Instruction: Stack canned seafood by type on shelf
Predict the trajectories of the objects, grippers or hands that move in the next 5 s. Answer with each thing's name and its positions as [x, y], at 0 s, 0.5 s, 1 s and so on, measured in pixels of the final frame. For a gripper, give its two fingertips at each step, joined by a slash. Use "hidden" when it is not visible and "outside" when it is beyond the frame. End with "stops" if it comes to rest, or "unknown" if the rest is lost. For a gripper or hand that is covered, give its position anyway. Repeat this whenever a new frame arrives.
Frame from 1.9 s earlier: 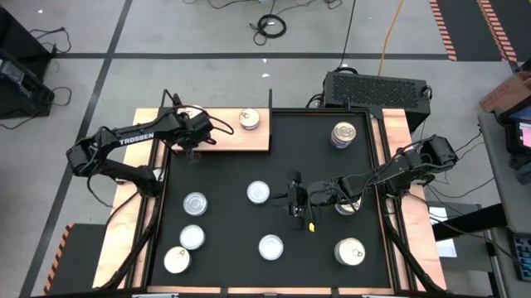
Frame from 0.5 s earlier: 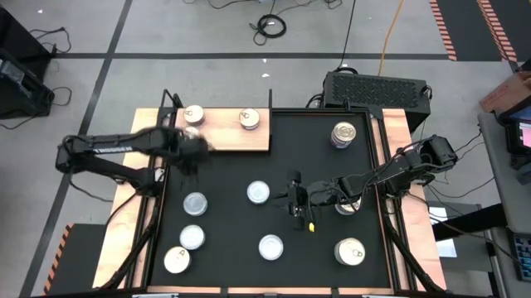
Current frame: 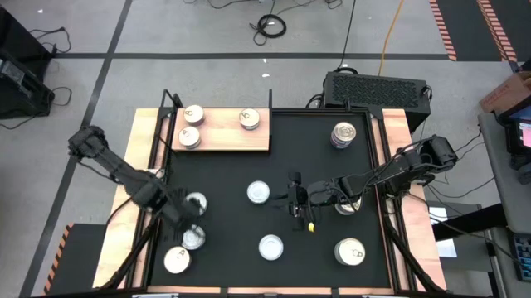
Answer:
gold-lidded pull-tab can: [177, 260] [177, 260] [177, 260] [178, 262] [178, 262] [187, 259] [198, 256] stops
left gripper: [194, 222]/[176, 229] [192, 248]/[169, 252] [192, 252]/[167, 256] [191, 252]/[168, 256] [191, 252]/[168, 255] [197, 246]/[177, 249] [207, 242]/[188, 246] [209, 239]/[190, 243] [210, 242]/[190, 246] [211, 246]/[190, 249] [213, 248]/[190, 252]

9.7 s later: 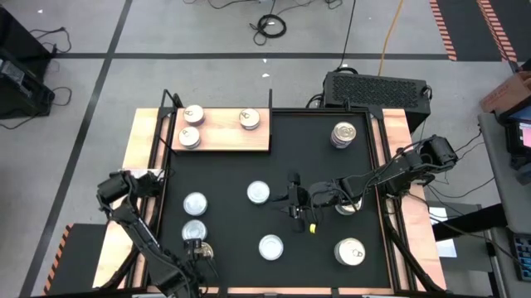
gold-lidded pull-tab can: [200, 252] [201, 250] [204, 248] [214, 239] [223, 224] [232, 209] [235, 203] [233, 201] [233, 196] [233, 190] [236, 177]
left gripper: [211, 257]/[188, 250] [209, 258]/[190, 246] [209, 258]/[193, 243] [219, 249]/[203, 235] [229, 234]/[212, 220] [238, 219]/[221, 206] [242, 213]/[224, 200] [240, 211]/[222, 198] [240, 206]/[222, 193] [239, 201]/[222, 188] [241, 188]/[225, 175]

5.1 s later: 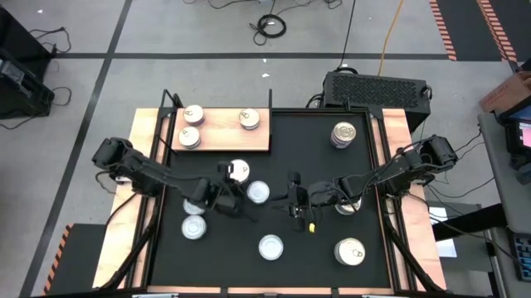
gold-lidded pull-tab can: [238, 171] [244, 149] [247, 139] [248, 135] stops
left gripper: [242, 183]/[227, 170] [249, 160]/[235, 144] [252, 149]/[239, 131] [253, 145]/[240, 128] [253, 144]/[241, 127] [253, 145]/[241, 126] [253, 145]/[240, 124] [246, 138]/[239, 122] [229, 147]/[229, 142] stops
right gripper: [270, 199]/[272, 208] [272, 187]/[273, 195] [273, 182]/[273, 190] [273, 182]/[273, 190] [273, 182]/[273, 190] [273, 182]/[273, 190] [273, 182]/[273, 190] [275, 183]/[275, 190] [299, 167]/[300, 179] [328, 134]/[329, 152] [334, 129]/[336, 149]

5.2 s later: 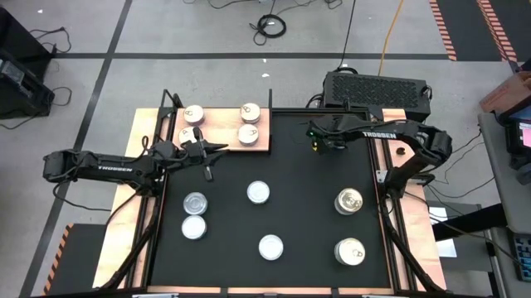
gold-lidded pull-tab can: hidden hidden hidden hidden hidden hidden [310, 125] [277, 150] [250, 155] [247, 159] [246, 172]
left gripper: [230, 151]/[228, 145] [230, 151]/[228, 145] [230, 151]/[228, 145] [230, 151]/[228, 145] [229, 149]/[227, 143] [228, 146]/[226, 141] [227, 143]/[225, 138] [227, 142]/[225, 137] [224, 139]/[222, 135] stops
right gripper: [337, 127]/[339, 147] [338, 125]/[340, 146] [339, 124]/[341, 145] [338, 125]/[339, 145] [333, 124]/[331, 143] [326, 121]/[319, 139] [319, 119]/[307, 136] [287, 145]/[273, 160] [261, 150]/[246, 165] [256, 145]/[243, 162] [252, 148]/[241, 166]

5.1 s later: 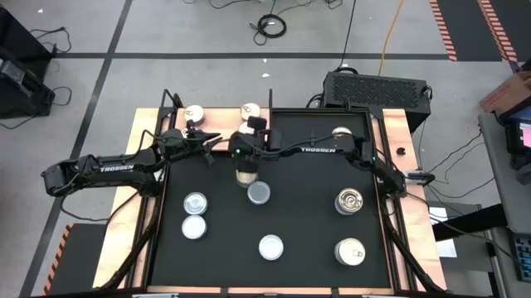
gold-lidded pull-tab can: [348, 201] [348, 201] [348, 201] [348, 201] [348, 201] [348, 201] [348, 201] [348, 201] [348, 198] [345, 194] [342, 192]
left gripper: [222, 137]/[221, 133] [224, 140]/[222, 136] [229, 148]/[227, 143] [230, 153]/[229, 148] stops
right gripper: [252, 150]/[241, 168] [242, 170]/[240, 189] [267, 191]/[265, 210] [310, 192]/[314, 211] [337, 192]/[345, 211] [340, 191]/[349, 212] [342, 191]/[351, 213] [342, 191]/[352, 212] [343, 188]/[352, 209] [339, 184]/[348, 204] [335, 183]/[345, 203]

